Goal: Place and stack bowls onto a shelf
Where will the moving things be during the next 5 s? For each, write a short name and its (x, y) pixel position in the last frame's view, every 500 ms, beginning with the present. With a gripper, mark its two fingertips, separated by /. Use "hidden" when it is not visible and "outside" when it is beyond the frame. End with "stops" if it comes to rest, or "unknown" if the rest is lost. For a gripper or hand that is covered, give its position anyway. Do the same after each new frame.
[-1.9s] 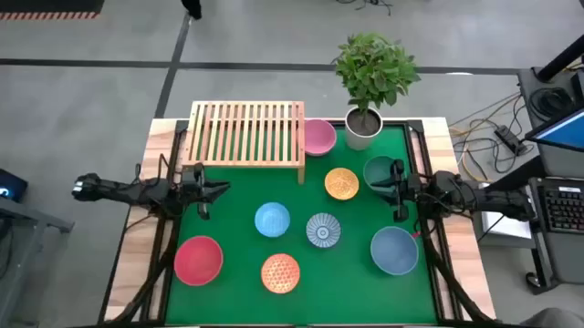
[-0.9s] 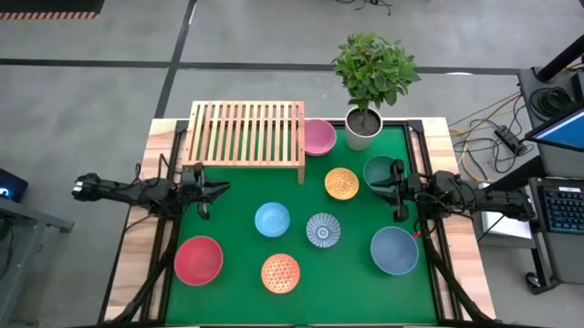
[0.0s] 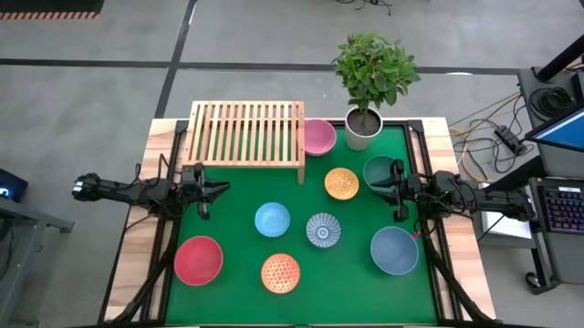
robot's left gripper: (229, 183)/(229, 185) (229, 183)/(229, 185) (229, 183)/(229, 185) (229, 183)/(229, 185) (225, 177)/(225, 179) (222, 174)/(222, 176) (216, 165)/(216, 166) (211, 163)/(210, 164) (208, 176)/(206, 178) (205, 162)/(204, 164) (205, 155)/(206, 157)
robot's right gripper: (367, 193)/(367, 188) (367, 193)/(367, 188) (367, 193)/(367, 188) (368, 193)/(367, 188) (370, 191)/(369, 186) (378, 183)/(378, 178) (375, 177)/(375, 172) (350, 191)/(349, 185) (322, 218)/(321, 213) (321, 188)/(321, 183) (321, 152)/(322, 147)

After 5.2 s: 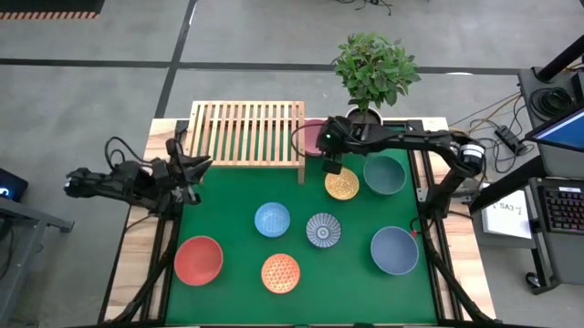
pink bowl: (318, 137) (318, 137) (318, 137) (319, 136) (323, 132) (316, 136) (297, 132) (265, 134) (254, 131) (251, 130) (249, 132)
robot's right gripper: (324, 148)/(325, 143) (318, 145)/(319, 140) (316, 158)/(317, 150) (316, 153)/(316, 153) (323, 152)/(323, 152) (327, 161)/(327, 161) (295, 158)/(295, 158) (265, 158)/(265, 158) (255, 154)/(255, 154) (255, 153)/(255, 149) (256, 152)/(256, 145)

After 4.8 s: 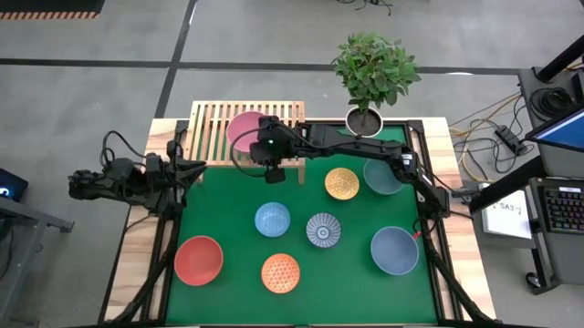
pink bowl: (249, 132) (250, 132) (249, 131) (247, 128) (245, 125) (245, 126) (245, 126) (245, 126) (245, 126) (235, 123) (218, 122)
robot's left gripper: (206, 164)/(206, 166) (206, 164)/(206, 167) (206, 164)/(206, 167) (206, 164)/(206, 166) (207, 165)/(208, 168) (221, 172)/(222, 174) (231, 167)/(232, 169) (232, 143)/(237, 155) (244, 137)/(246, 147) (243, 142)/(243, 144) (219, 143)/(219, 143)
robot's right gripper: (255, 154)/(255, 148) (268, 147)/(268, 140) (276, 144)/(276, 144) (256, 139)/(256, 139) (274, 153)/(274, 153) (299, 182)/(299, 182) (310, 193)/(310, 193) stops

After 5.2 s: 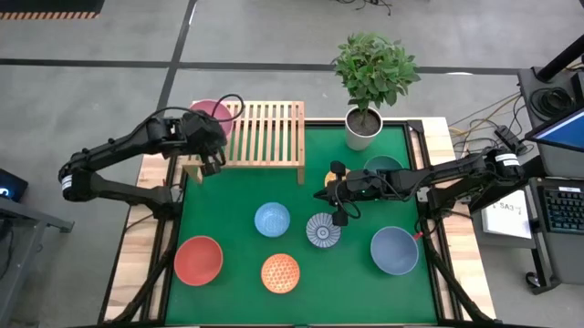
robot's left gripper: (219, 144)/(219, 144) (222, 140)/(223, 144) (214, 133)/(220, 144) (223, 150)/(227, 159) (237, 199)/(235, 210) (243, 219)/(240, 229) (243, 220)/(241, 230) (244, 218)/(241, 229) (245, 204)/(245, 215) stops
robot's right gripper: (312, 196)/(312, 196) (312, 196)/(312, 196) (312, 197)/(312, 197) (309, 197)/(309, 197) (311, 194)/(311, 194) (322, 193)/(322, 193) (323, 192)/(324, 190) (319, 191)/(321, 186) (317, 195)/(319, 190) (321, 197)/(325, 193) (324, 195)/(327, 190)

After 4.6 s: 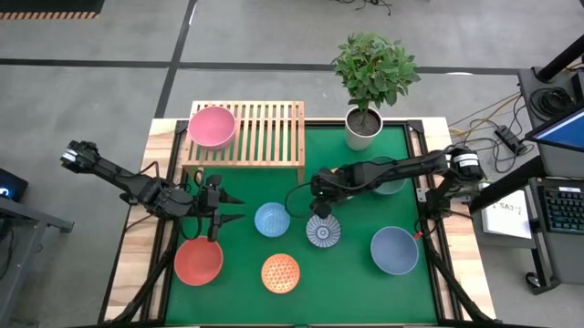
yellow patterned bowl: (341, 184) (340, 184) (339, 183) (329, 184) (319, 185) (294, 141) (280, 125) (276, 128) (272, 130) (269, 130) (266, 129)
robot's right gripper: (321, 197)/(324, 192) (324, 195)/(327, 191) (328, 194)/(329, 193) (325, 196)/(325, 196) (318, 205)/(318, 204) (287, 156)/(287, 156) (274, 143)/(274, 142) (270, 143)/(270, 143) (267, 146)/(267, 146) (268, 144)/(269, 140) (265, 141)/(267, 136)

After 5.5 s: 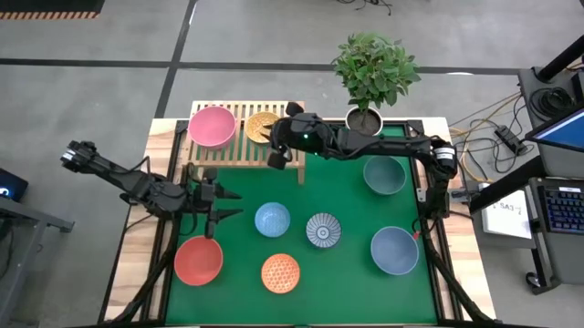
small light blue bowl: (272, 220) (272, 220) (272, 220) (272, 220) (272, 220) (272, 220) (270, 220) (269, 218) (268, 183) (259, 128) (258, 113)
robot's left gripper: (242, 198)/(242, 209) (245, 201)/(246, 212) (249, 207)/(249, 217) (257, 219)/(256, 229) (264, 230)/(263, 242) (269, 231)/(269, 246) (268, 234)/(268, 243) (268, 238)/(268, 239) (269, 209)/(269, 209) (261, 140)/(261, 140) (261, 136)/(261, 136)
robot's right gripper: (261, 132)/(263, 126) (268, 108)/(270, 105) (281, 149)/(281, 149) (308, 196)/(308, 196) (329, 206)/(329, 206) (336, 205)/(336, 205) stops

